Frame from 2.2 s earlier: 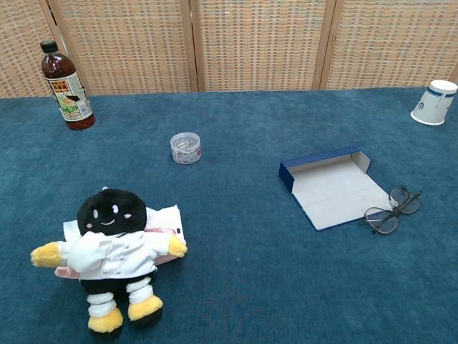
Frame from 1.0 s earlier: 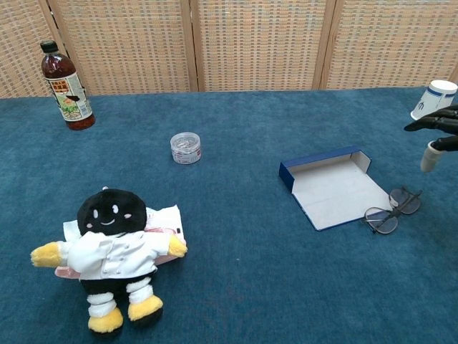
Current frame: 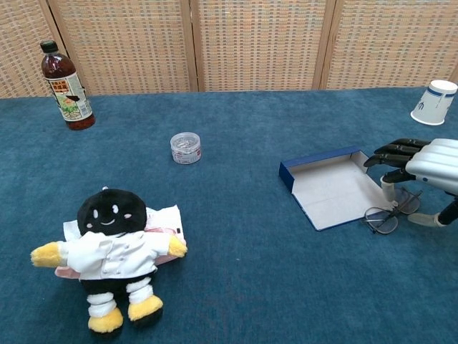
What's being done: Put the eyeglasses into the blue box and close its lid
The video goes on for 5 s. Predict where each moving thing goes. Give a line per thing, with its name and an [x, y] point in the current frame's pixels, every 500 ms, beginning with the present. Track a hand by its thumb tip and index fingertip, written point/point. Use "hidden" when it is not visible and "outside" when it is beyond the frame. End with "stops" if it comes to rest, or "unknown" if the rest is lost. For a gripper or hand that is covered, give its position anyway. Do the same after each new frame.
black-framed eyeglasses: [392, 211] [392, 211] [391, 205] [379, 185] [338, 179] [331, 185] [330, 181] stops
five-fingered robot hand: [410, 218]/[391, 199] [406, 221]/[394, 204] [397, 209]/[395, 202] [380, 184]/[379, 177] [339, 181]/[340, 173] [332, 186]/[331, 178] [331, 182]/[331, 175] [337, 186]/[328, 169] [351, 184]/[330, 155] [374, 197]/[345, 162] [377, 218]/[347, 183]

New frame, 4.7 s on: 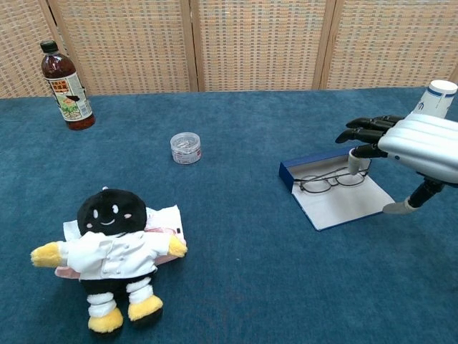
black-framed eyeglasses: [331, 179] [331, 179] [331, 179] [329, 178] [326, 174] [323, 171] [322, 171] [325, 172] [347, 180] [365, 189] [363, 192]
blue box with lid: [336, 186] [336, 186] [336, 186] [335, 184] [330, 178] [325, 172] [323, 170] [325, 172] [349, 180] [368, 187] [365, 191]
five-fingered robot hand: [385, 209]/[354, 173] [372, 224]/[343, 190] [366, 225]/[340, 194] [359, 219]/[341, 192] [353, 207]/[341, 183] [345, 195]/[337, 178] [336, 188]/[331, 180] [337, 182]/[332, 176] [368, 180]/[363, 174] [385, 180]/[378, 170] [372, 181]/[364, 172]

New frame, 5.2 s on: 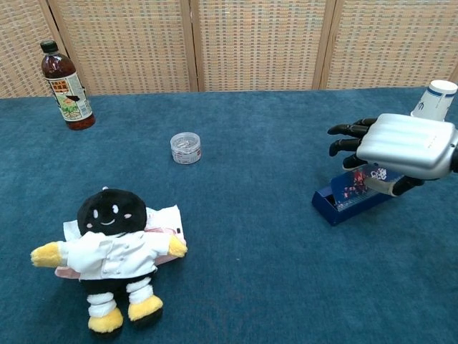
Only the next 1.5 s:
five-fingered robot hand: [365, 182]/[356, 174] [375, 185]/[334, 153] [393, 191]/[330, 139] [401, 206]/[332, 160]

